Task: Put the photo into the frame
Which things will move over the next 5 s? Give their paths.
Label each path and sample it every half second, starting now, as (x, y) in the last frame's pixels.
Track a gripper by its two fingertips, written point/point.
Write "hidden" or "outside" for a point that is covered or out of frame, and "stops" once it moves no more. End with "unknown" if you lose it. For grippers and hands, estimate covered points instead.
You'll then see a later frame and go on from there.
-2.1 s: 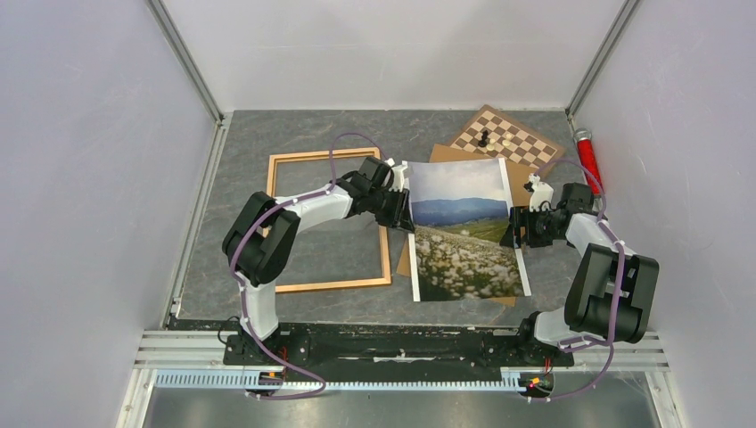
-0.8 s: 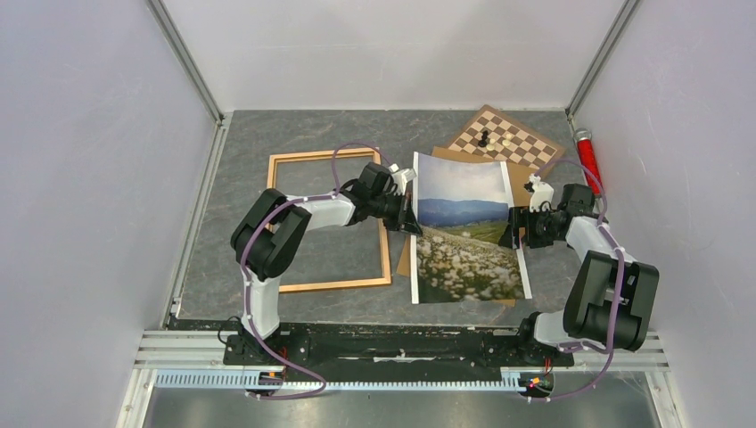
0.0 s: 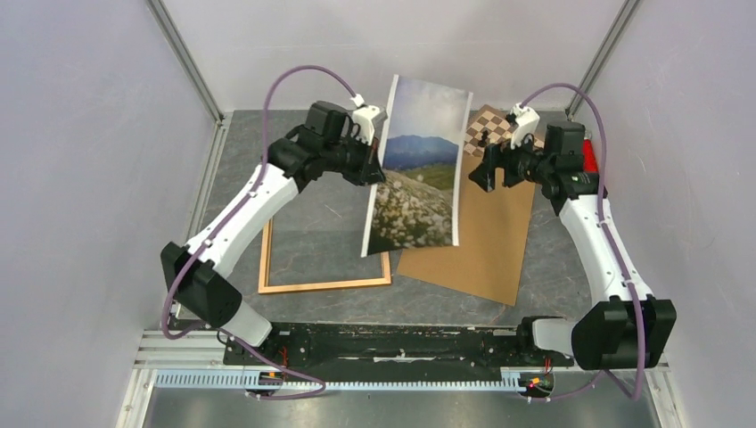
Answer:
landscape photo: (416, 168) (335, 117) (280, 171) (308, 210) (334, 221) (338, 225) (339, 227) (340, 227) (343, 226) (346, 220) (347, 211)
robot's left gripper: (385, 179)/(385, 179) (299, 128)/(299, 128) (268, 182)/(268, 182) (318, 221)/(318, 221) (358, 233)/(358, 233) (374, 238)/(374, 238) (380, 239)/(383, 239) (379, 240)/(390, 242) (375, 232)/(391, 237) (347, 203)/(364, 209) (339, 194)/(355, 200)
robot's right gripper: (469, 175)/(494, 163) (421, 139)/(442, 124) (410, 158)/(430, 144) (399, 197)/(413, 184) (398, 192)/(412, 188) (398, 193)/(412, 196) (389, 200)/(403, 204) (385, 200)/(399, 204) (390, 202)/(398, 204) (390, 183)/(390, 183) (384, 177)/(384, 177)

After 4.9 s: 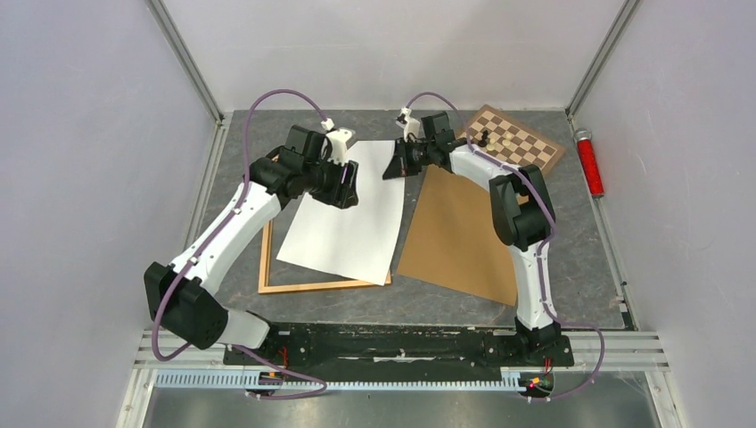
landscape photo: (348, 210) (340, 213) (335, 215) (335, 216) (334, 215) (330, 214) (325, 214) stops
robot's left gripper: (340, 194)/(357, 201) (327, 190)/(345, 195) (314, 189)/(332, 195) (309, 189)/(327, 195) (305, 187)/(323, 192) stops
robot's right gripper: (384, 177)/(384, 177) (372, 182)/(372, 182) (359, 191)/(367, 187) (363, 199)/(374, 194) (374, 200)/(377, 199) (372, 194)/(372, 194) (365, 198)/(365, 198) (363, 194)/(363, 194) (364, 196)/(366, 196) stops

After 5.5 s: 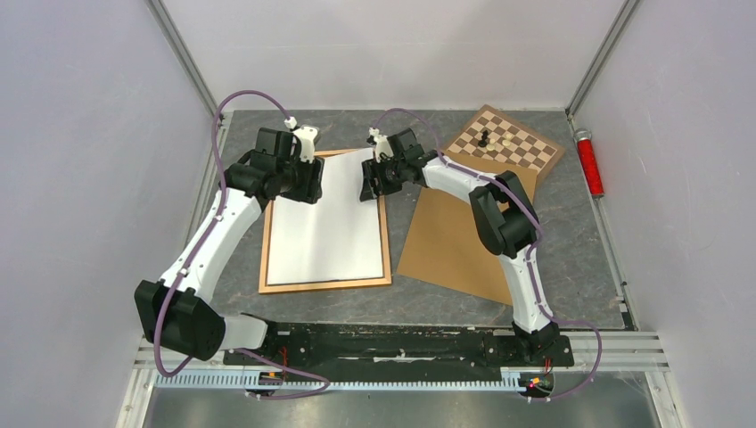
brown backing board: (468, 226) (468, 226) (468, 226) (468, 226) (468, 226) (468, 226) (466, 226) (462, 218) (461, 186) (460, 155) (455, 137)
robot's left gripper: (302, 188)/(320, 193) (301, 188)/(320, 193) (297, 187)/(321, 193) (316, 189)/(339, 198) (335, 191)/(357, 202) (336, 190)/(358, 201) (335, 190)/(357, 200) (335, 190)/(356, 201) (341, 188)/(362, 198) (382, 157)/(405, 161) (418, 102)/(443, 102)
robot's right gripper: (362, 198)/(376, 194) (366, 194)/(380, 188) (377, 198)/(393, 188) (455, 202)/(480, 191) (511, 230)/(537, 232) (510, 234)/(529, 238) (507, 223)/(519, 226) (508, 225)/(511, 226) (517, 210)/(517, 210) (512, 165)/(513, 165) (487, 115)/(487, 115)

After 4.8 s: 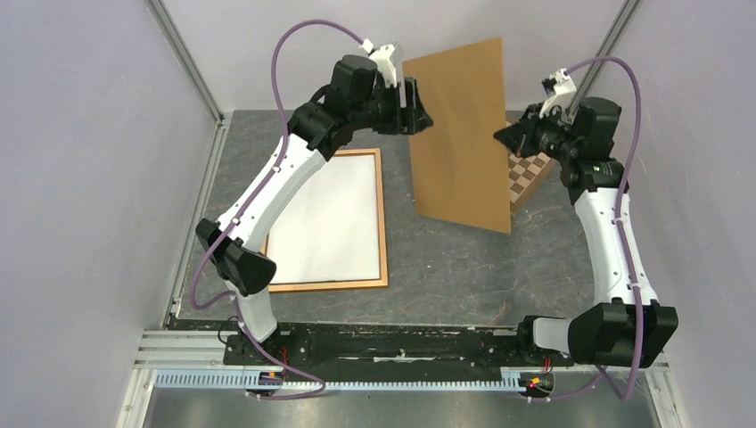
brown backing board: (459, 136) (447, 141) (431, 156) (421, 166) (411, 175) (399, 182) (384, 184) (368, 188) (336, 195) (315, 200) (311, 201)
robot's left gripper: (408, 122)/(432, 122) (418, 104)/(443, 103) (400, 127)/(423, 116) (377, 139)/(396, 123) (366, 150)/(378, 140) (365, 171)/(368, 168) (365, 172)/(365, 172) (333, 173)/(333, 173) (293, 179)/(293, 179) (275, 185)/(275, 185) (276, 187)/(276, 187)
robot's right gripper: (497, 133)/(497, 133) (448, 120)/(448, 120) (416, 127)/(417, 127) (388, 138)/(389, 137) (367, 160)/(374, 155) (358, 179)/(374, 164) (375, 155)/(397, 139) (415, 155)/(438, 142) (417, 168)/(439, 156) (421, 171)/(442, 160) (423, 172)/(444, 161)

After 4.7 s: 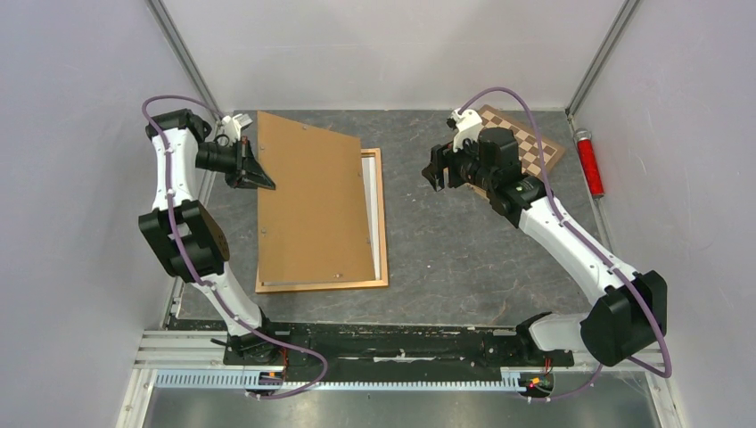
brown backing board: (312, 202) (310, 199) (311, 195) (313, 194) (317, 201) (319, 206) (321, 210) (324, 212) (327, 214) stops
robot's left gripper: (275, 186)/(275, 186) (274, 186)/(274, 186) (271, 180)/(271, 180) (272, 179)/(272, 179) (275, 185)/(275, 185) (279, 191)/(279, 191) (283, 192)/(283, 192) (286, 191)/(286, 191) (287, 194)/(287, 194) (290, 200)/(290, 200) (289, 202)/(289, 202)
robot's right gripper: (423, 171)/(444, 160) (423, 173)/(444, 162) (423, 174)/(444, 163) (424, 174)/(444, 163) (423, 174)/(444, 164) (424, 174)/(445, 164) (424, 177)/(444, 167) (422, 179)/(443, 169) (422, 181)/(442, 172) (422, 181)/(442, 172) (416, 196)/(435, 187)

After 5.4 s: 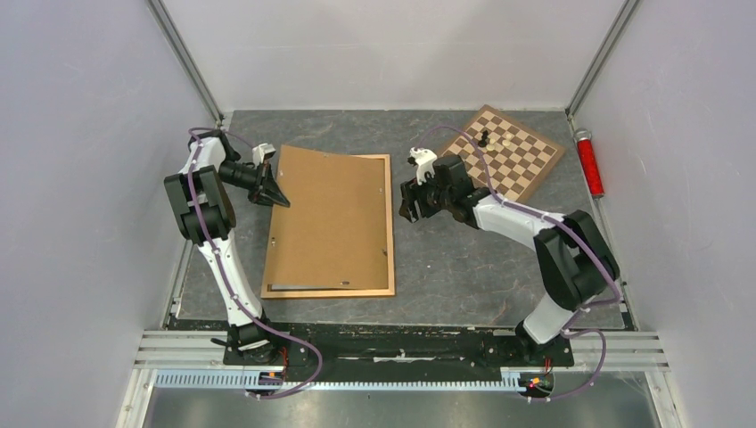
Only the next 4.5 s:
robot's right gripper: (400, 212)/(416, 202) (385, 221)/(399, 213) (382, 223)/(396, 215) (385, 224)/(398, 217) (387, 223)/(398, 217) (388, 223)/(398, 217) (388, 223)/(398, 217) stops

